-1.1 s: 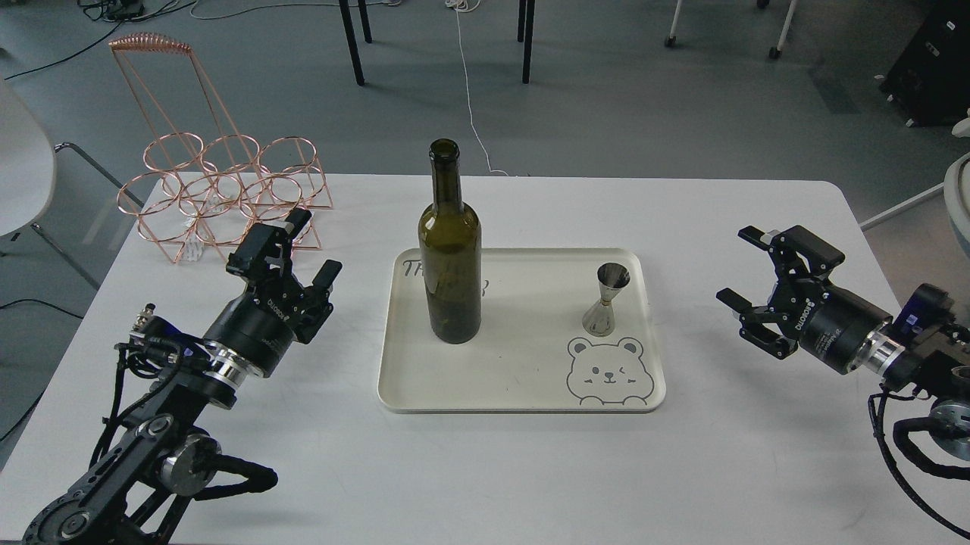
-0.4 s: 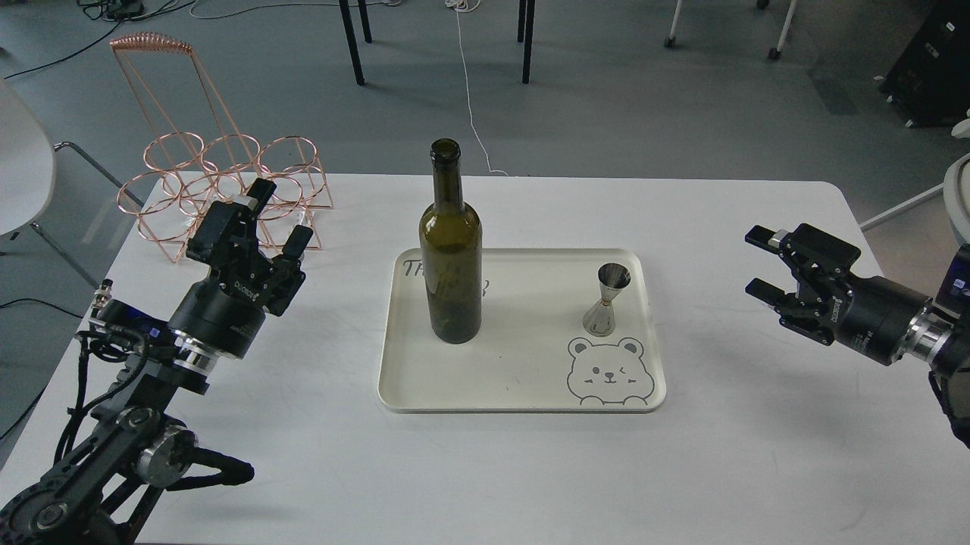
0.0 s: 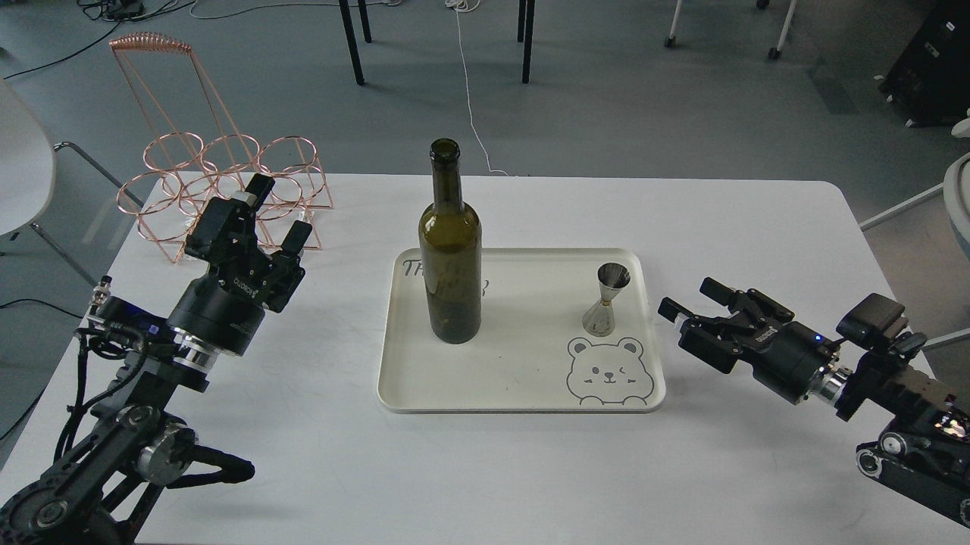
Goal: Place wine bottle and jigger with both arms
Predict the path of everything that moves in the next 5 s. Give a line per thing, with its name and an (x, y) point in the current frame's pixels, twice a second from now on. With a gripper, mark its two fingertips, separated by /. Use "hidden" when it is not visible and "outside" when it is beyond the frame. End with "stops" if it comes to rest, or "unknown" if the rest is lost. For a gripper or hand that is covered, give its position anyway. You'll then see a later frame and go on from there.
steel jigger: (606, 300) (606, 300) (607, 297) (628, 269) (722, 277) (789, 285) (781, 288) stops
robot's left gripper: (270, 180)/(310, 223) (269, 180)/(309, 223) (267, 178)/(307, 221) (260, 174)/(300, 217) (262, 168)/(305, 212) (263, 165)/(306, 209) (263, 164)/(306, 208) (267, 160)/(310, 204) (316, 126)/(330, 156) (454, 194)/(417, 146) (458, 200)/(419, 155)
robot's right gripper: (665, 304)/(702, 286) (585, 314)/(620, 289) (581, 299)/(593, 291) (617, 259)/(626, 254) (734, 260)/(745, 257) (777, 278)/(790, 275) (769, 281)/(800, 275) (791, 315)/(840, 303) (826, 233)/(847, 266) (851, 192)/(819, 250) (856, 191)/(823, 249)

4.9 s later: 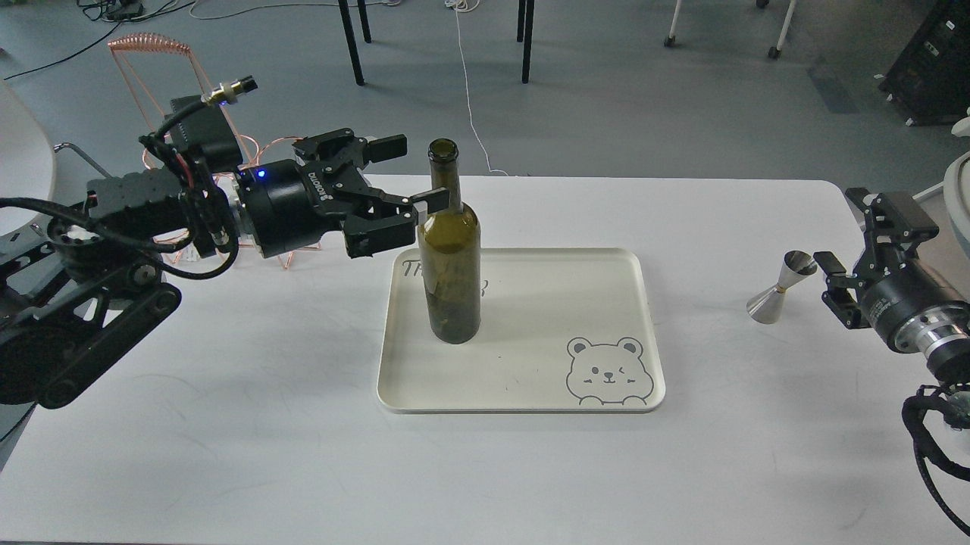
dark green wine bottle: (450, 251) (450, 251) (450, 251) (443, 223) (395, 92) (270, 76) (249, 107) (241, 114) (242, 130) (262, 172) (256, 171)
robot's left gripper: (451, 199)/(412, 153) (480, 196)/(442, 157) (503, 187)/(485, 169) (497, 155)/(491, 149) outside outside outside outside (247, 21)/(226, 13) (277, 85)/(251, 76) (276, 85)/(225, 72)

